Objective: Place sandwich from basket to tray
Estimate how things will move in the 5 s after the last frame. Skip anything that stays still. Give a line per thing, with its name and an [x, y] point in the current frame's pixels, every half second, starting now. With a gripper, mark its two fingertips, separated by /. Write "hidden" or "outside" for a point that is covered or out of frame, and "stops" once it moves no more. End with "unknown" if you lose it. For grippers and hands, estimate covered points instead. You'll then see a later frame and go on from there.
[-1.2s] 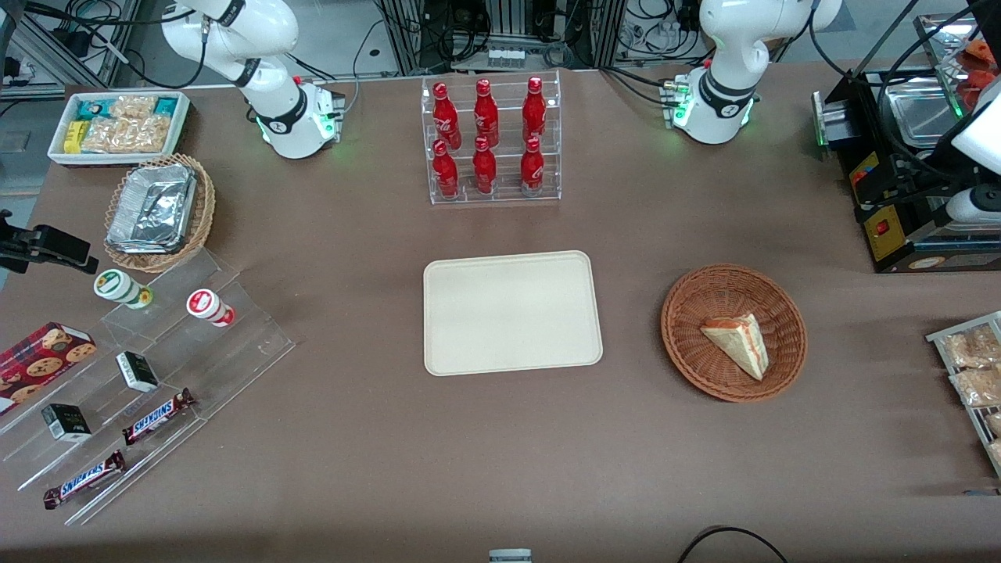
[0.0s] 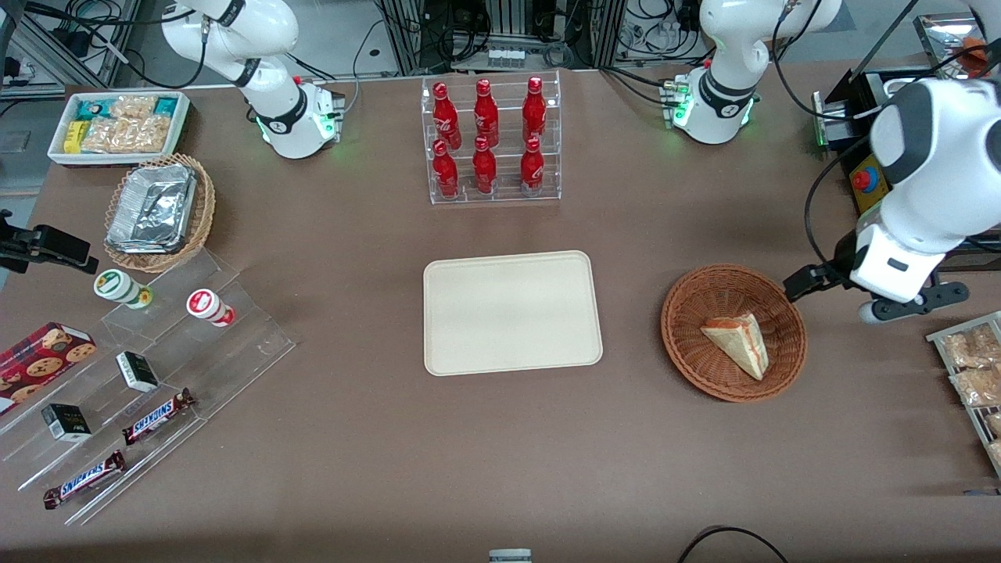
triangular sandwich: [738, 342] [738, 342] [738, 342] [738, 342] [738, 344] [725, 347] [666, 344] [599, 336] [534, 321] [510, 319] [513, 316]
gripper: [790, 298]/[839, 284] [755, 317]/[788, 292] [737, 327]/[766, 300] [731, 337]/[758, 309] [730, 343]/[751, 319] [736, 342]/[745, 332] [712, 338]/[719, 334] [586, 305]/[594, 303] [517, 297]/[525, 296] [507, 299]/[515, 299] [504, 299]/[521, 296]

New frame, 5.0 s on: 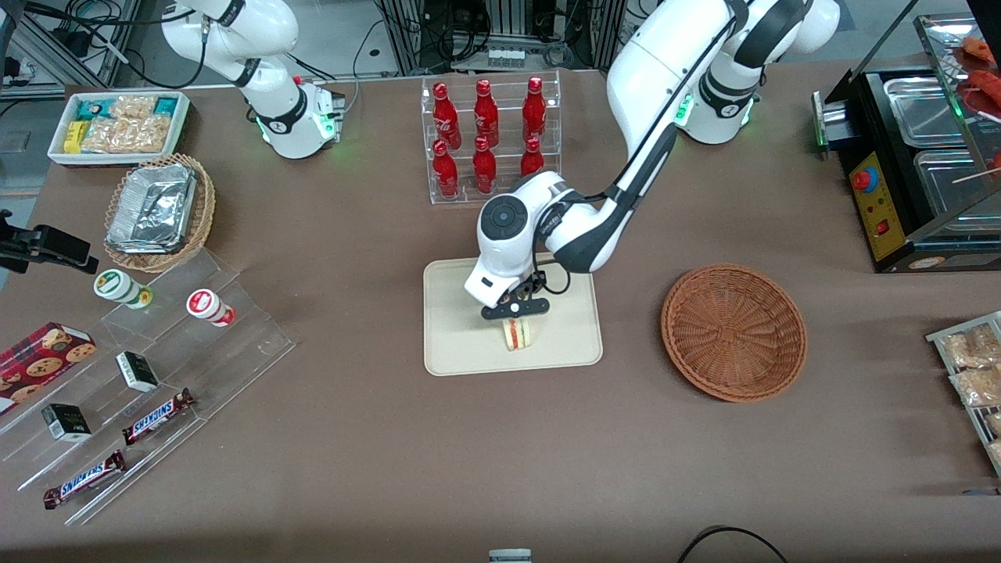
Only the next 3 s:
gripper: [503, 299]/[521, 296] [484, 292]/[527, 286] [538, 293]/[588, 279] [650, 286]/[705, 272] [751, 253]/[814, 250] [797, 245]/[861, 243] [826, 217]/[894, 221]

